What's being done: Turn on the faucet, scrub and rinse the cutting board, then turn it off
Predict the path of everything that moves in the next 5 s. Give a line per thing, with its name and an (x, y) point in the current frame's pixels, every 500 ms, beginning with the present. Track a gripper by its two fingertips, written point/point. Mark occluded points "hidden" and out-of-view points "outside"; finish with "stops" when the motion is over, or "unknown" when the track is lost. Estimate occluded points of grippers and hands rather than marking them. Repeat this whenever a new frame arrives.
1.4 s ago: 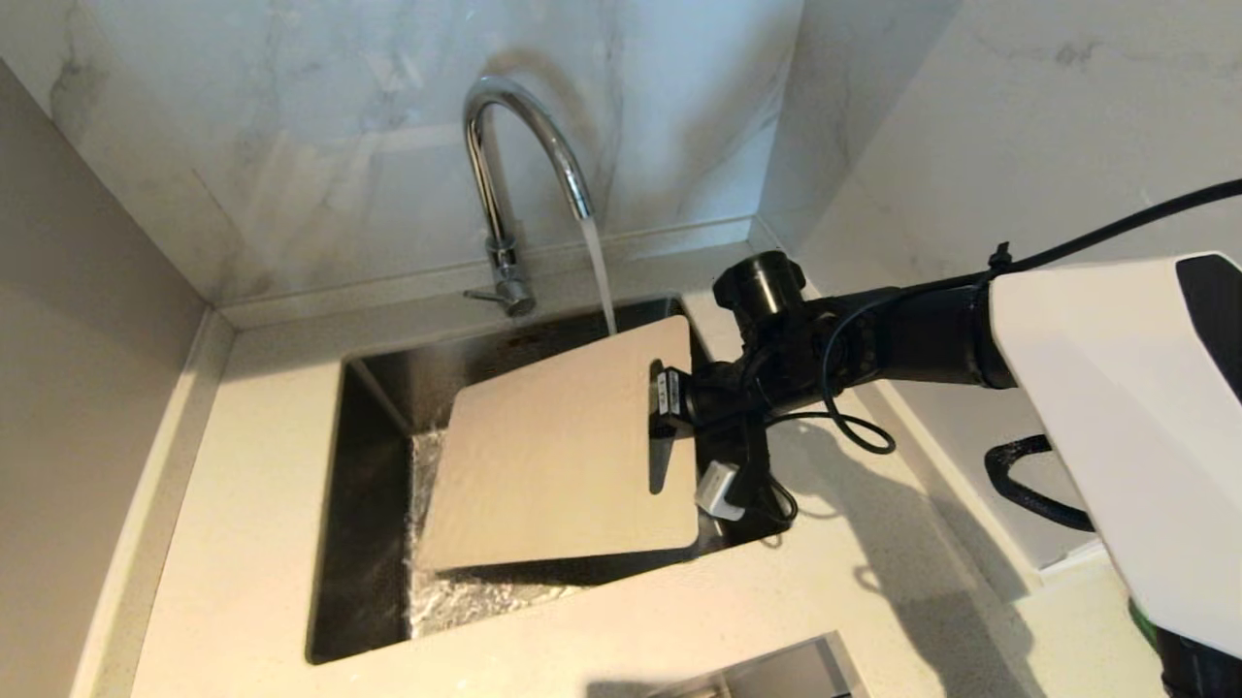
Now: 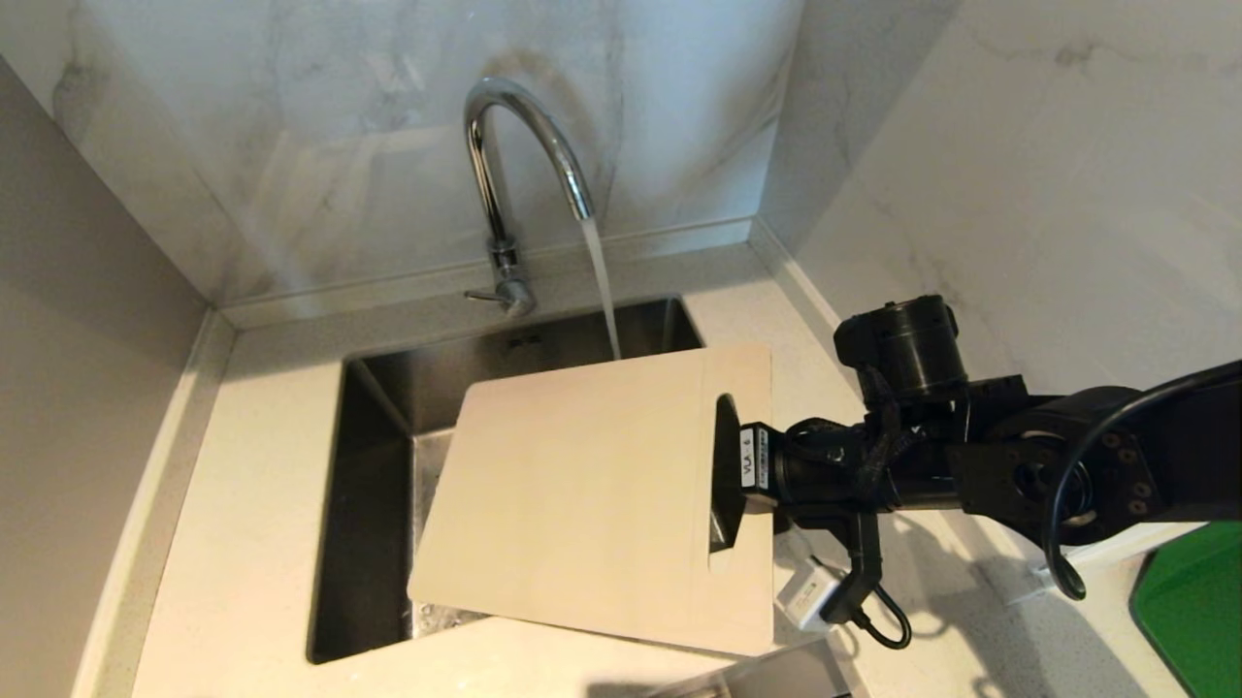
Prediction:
beige cutting board: (600, 494) (568, 512) (537, 530) (518, 544) (523, 538) (527, 537) (534, 539) stops
yellow and green sponge: hidden hidden (167, 417) (269, 389) (456, 400) (503, 410) (484, 436) (453, 467) (398, 480) (363, 477) (431, 429)
robot's left gripper: outside outside (115, 494)/(116, 495) (261, 432)/(262, 434) (444, 442)/(445, 443) (483, 455)/(485, 456) (490, 454)/(492, 454) (437, 497)/(438, 497) (372, 536)/(373, 537) (324, 489)/(325, 489) (403, 455)/(405, 455)
robot's right gripper: (709, 484)/(702, 481) (712, 463)/(705, 459) (651, 494)/(642, 491) (646, 497)/(637, 495) (642, 495)/(633, 492) (646, 495)/(637, 492) stops

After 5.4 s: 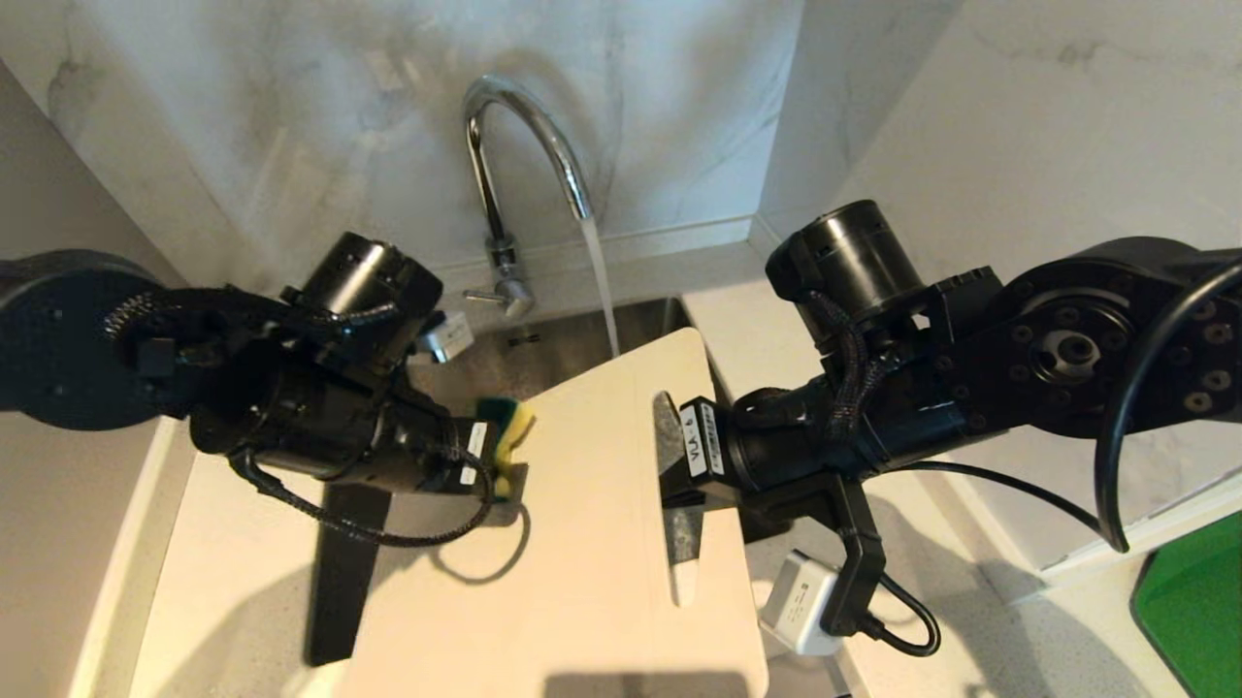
beige cutting board: (553, 539) (554, 526) (538, 529) (534, 515) (539, 505) (547, 506) (535, 505) (527, 502) (526, 496) (547, 495) (551, 496)
yellow and green sponge: (501, 448) (418, 504) (375, 469) (438, 503) (466, 564) (381, 613) (310, 572) (317, 482) (444, 477) (419, 543) (361, 558)
robot's left gripper: (484, 485)/(485, 485) (399, 539)/(400, 539) (341, 504)/(343, 504) (446, 496)/(448, 496) (464, 618)/(466, 618) (365, 648)/(366, 648) (296, 628)/(297, 628) (260, 477)/(261, 477) (424, 523)/(426, 523) (447, 605)/(449, 605) (345, 589)/(347, 589)
robot's right gripper: (656, 499)/(647, 496) (650, 487)/(642, 485) (649, 488)/(641, 485) (646, 480)/(637, 477) (645, 472)/(637, 469) stops

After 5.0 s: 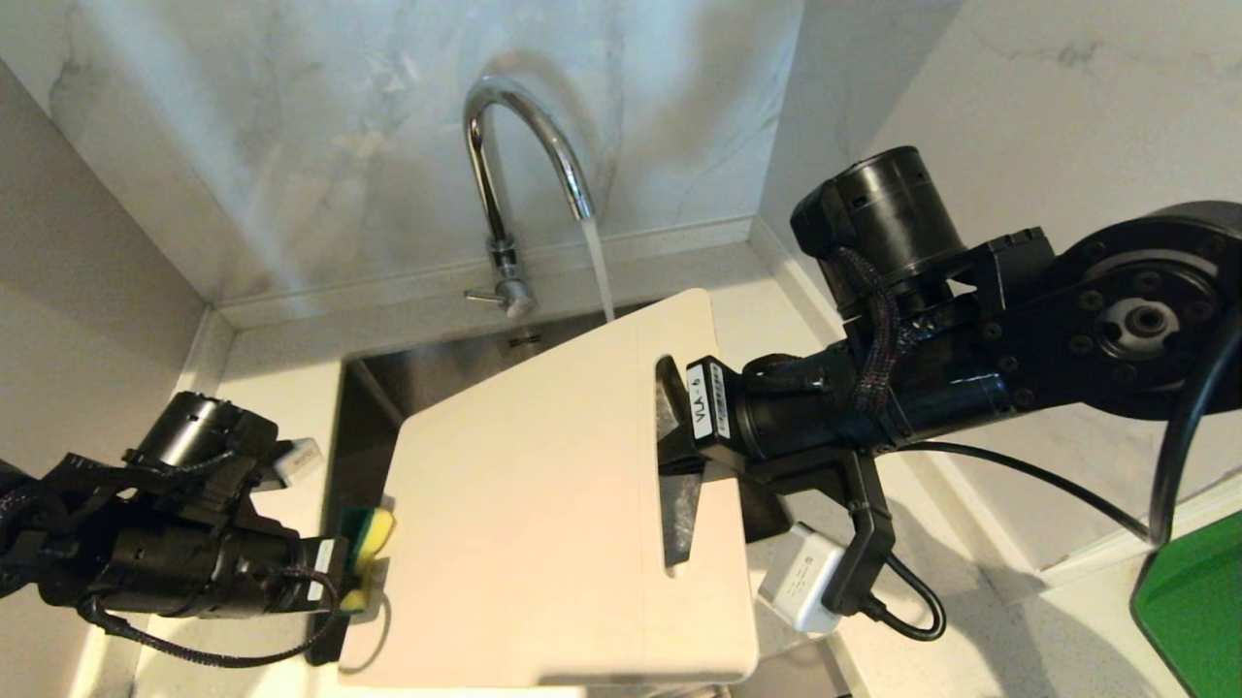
beige cutting board: (551, 496) (543, 499) (535, 502) (535, 485) (546, 478) (553, 469) (550, 474) (540, 497) (538, 515) (560, 516) (567, 516)
yellow and green sponge: (361, 558) (327, 464) (294, 369) (441, 496) (455, 600) (375, 599) (298, 560) (248, 493) (356, 402) (478, 481) (457, 538)
robot's left gripper: (345, 589)/(347, 589) (288, 485)/(290, 485) (264, 385)/(266, 384) (444, 536)/(446, 536) (446, 661)/(448, 661) (363, 642)/(364, 641) (279, 604)/(280, 604) (242, 532)/(243, 532) (326, 423)/(327, 422) (503, 532)/(504, 531) (451, 604)/(453, 604)
robot's right gripper: (651, 466)/(644, 463) (650, 468)/(642, 465) (653, 470)/(644, 467) (648, 447)/(640, 443) (657, 449)/(649, 445) (659, 445)/(652, 440) (663, 452)/(655, 447) (663, 473)/(656, 469) (662, 495)/(654, 491) stops

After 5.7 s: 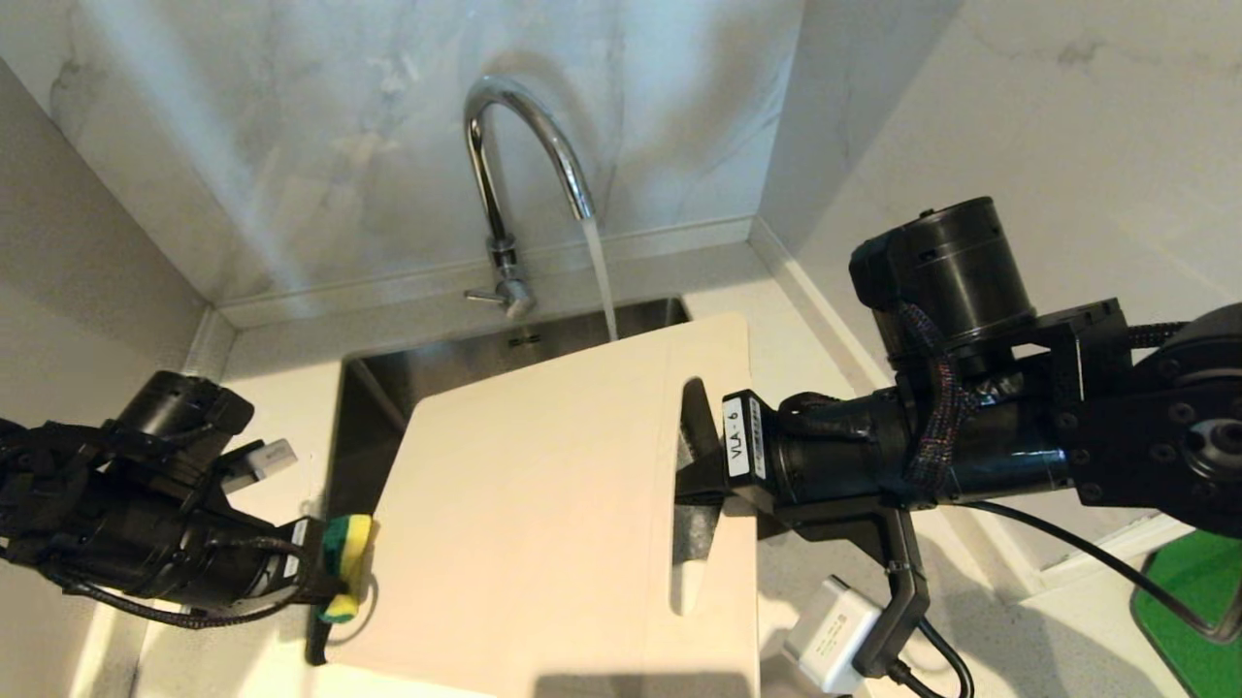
beige cutting board: (559, 518) (552, 508) (544, 499) (538, 490) (539, 486) (536, 483) (544, 489) (552, 496) (564, 499) (578, 520) (584, 537)
yellow and green sponge: (345, 566) (269, 546) (193, 527) (116, 516) (33, 632) (2, 694) hidden hidden hidden hidden hidden
robot's left gripper: (334, 600)/(336, 599) (270, 580)/(272, 579) (182, 536)/(183, 536) (111, 553)/(113, 553) outside/(30, 696) outside outside outside outside stops
robot's right gripper: (667, 491)/(660, 488) (663, 480)/(656, 476) (668, 473)/(661, 469) (671, 473)/(664, 468) (673, 473)/(667, 468) (672, 480)/(665, 475) (675, 488)/(669, 482) (678, 493)/(672, 488) (690, 499)/(684, 494) (695, 509)/(688, 504) (703, 528)/(696, 524)

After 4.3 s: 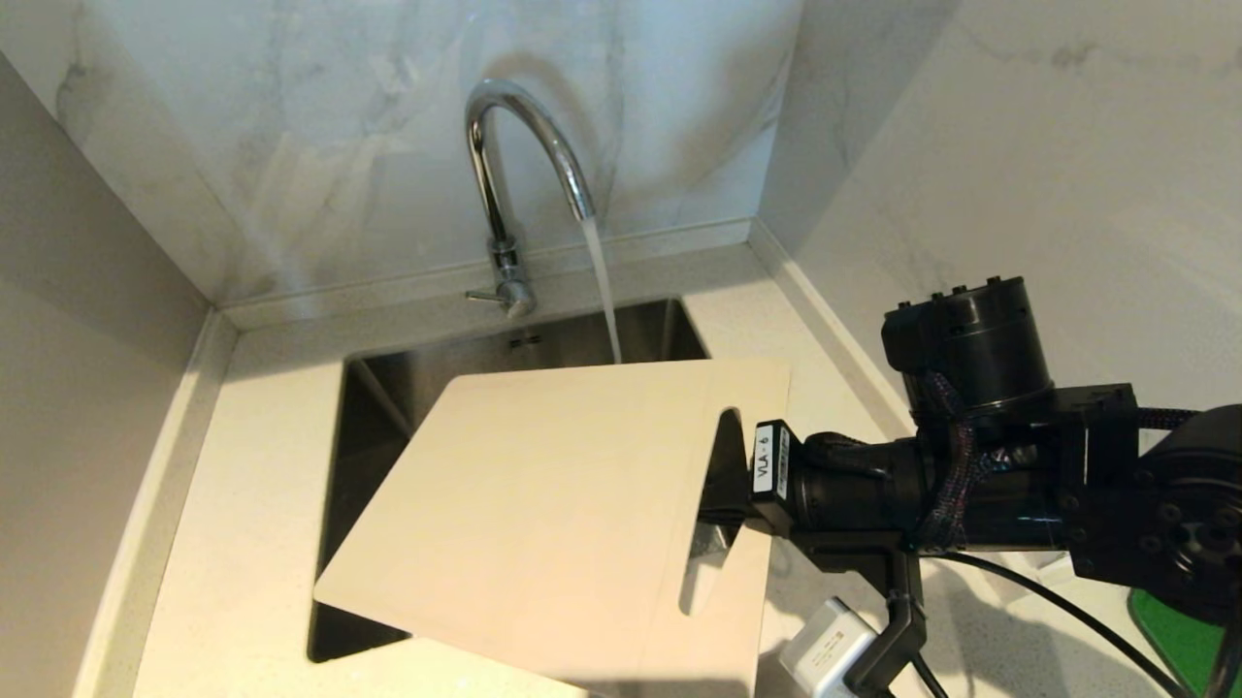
beige cutting board: (572, 512) (585, 533) (581, 544) (585, 519) (583, 492) (583, 461) (602, 414) (604, 398) (594, 395) (588, 398) (582, 402)
robot's right gripper: (694, 508)/(688, 503) (701, 526)/(693, 521) (695, 524)/(686, 520) (693, 503)/(683, 500) (683, 482)/(673, 479) (674, 427)/(665, 424) (693, 390)/(685, 387) (684, 376)/(676, 373) (674, 378)/(667, 375) (667, 386)/(661, 383) (660, 385)/(653, 382)

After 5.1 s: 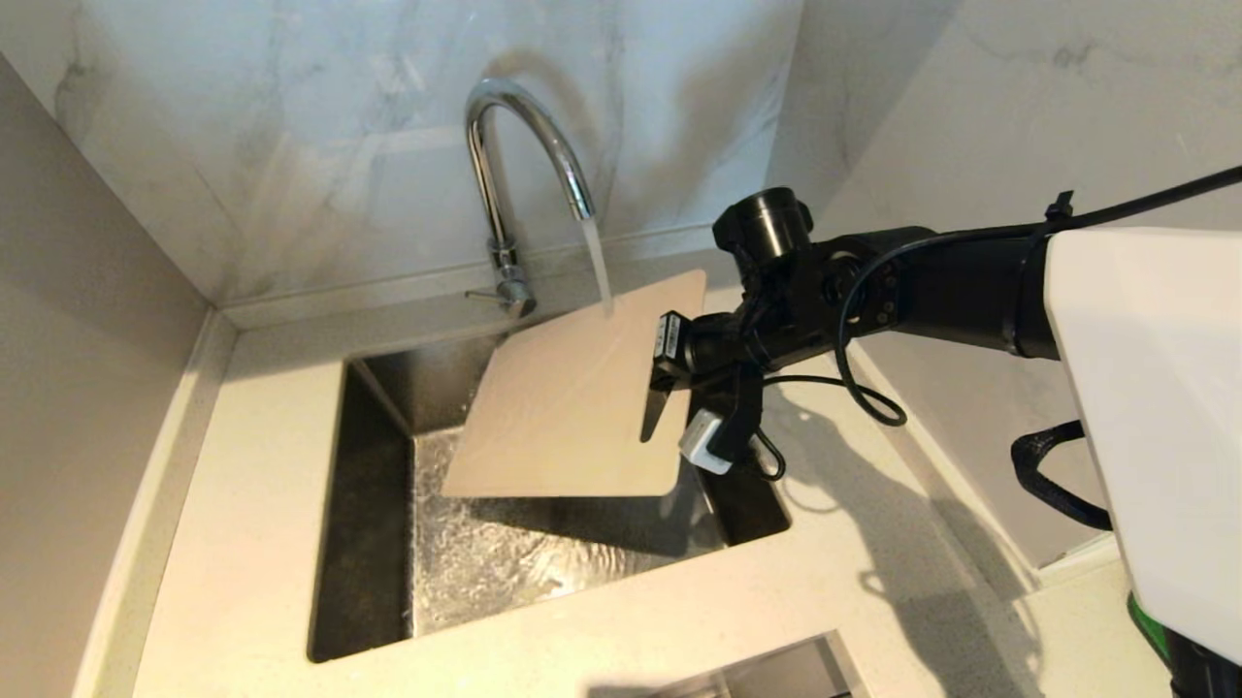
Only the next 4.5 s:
beige cutting board: (580, 403) (559, 412) (561, 463) (550, 508) (546, 516) (550, 515) (559, 529) (565, 537) (557, 520) (549, 504)
yellow and green sponge: hidden hidden hidden hidden hidden hidden hidden (49, 400) (272, 404) (481, 407)
robot's left gripper: outside outside outside outside outside outside outside (32, 392)/(33, 393) (316, 339)/(318, 339) (468, 438)/(469, 438)
robot's right gripper: (656, 384)/(649, 381) (642, 385)/(635, 381) (668, 425)/(660, 421) (675, 487)/(667, 483) (675, 513)/(668, 508) (683, 497)/(675, 492) (703, 517)/(694, 514) (672, 480)/(663, 478) (645, 460)/(635, 458) (642, 466)/(632, 464)

